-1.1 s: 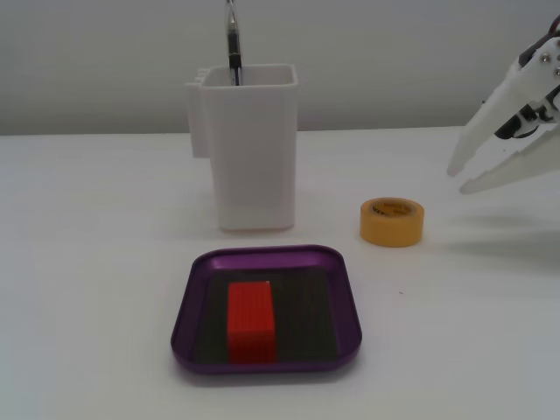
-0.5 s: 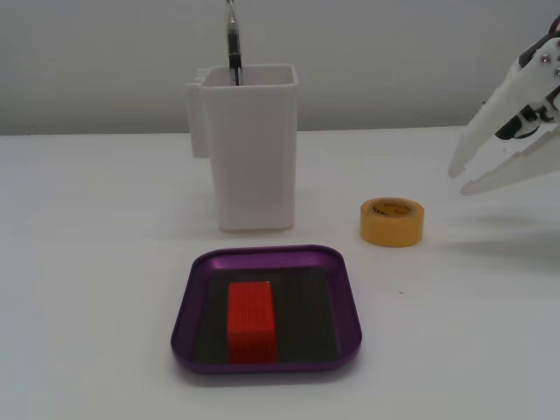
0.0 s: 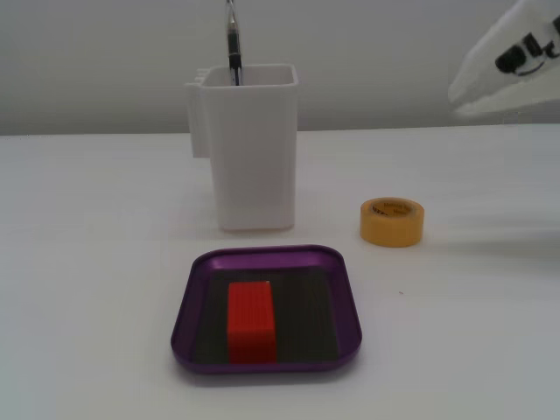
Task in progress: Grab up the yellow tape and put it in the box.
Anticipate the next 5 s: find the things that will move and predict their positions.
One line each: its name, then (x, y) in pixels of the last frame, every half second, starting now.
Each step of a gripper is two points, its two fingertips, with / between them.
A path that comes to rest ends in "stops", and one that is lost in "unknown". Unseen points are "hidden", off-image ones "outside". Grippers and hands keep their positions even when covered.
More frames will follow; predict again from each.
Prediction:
yellow tape roll: (392, 221) (392, 221) (392, 221) (392, 221) (392, 221) (428, 227) (431, 120) (358, 155) (298, 220) (288, 241) (295, 251)
white robot gripper: (452, 100)/(458, 113) (422, 153)/(476, 167) (389, 174)/(472, 191) (387, 188)/(469, 206) (392, 212)/(473, 231) (438, 225)/(475, 243) (440, 120)/(464, 148) (367, 155)/(394, 183) (309, 219)/(336, 238) (298, 238)/(328, 258) (306, 246)/(335, 260)

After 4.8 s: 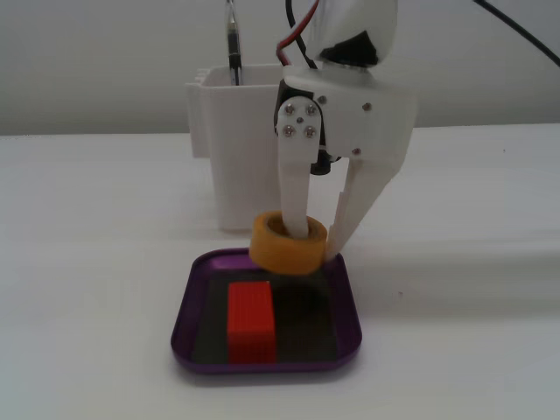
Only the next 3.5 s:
yellow tape roll: (289, 242) (304, 264) (300, 268) stops
white robot gripper: (298, 240)/(327, 260) (318, 255)/(347, 261) (246, 188)/(319, 192) outside outside (490, 102)/(538, 156) (503, 162)/(538, 201) (515, 222)/(537, 246)

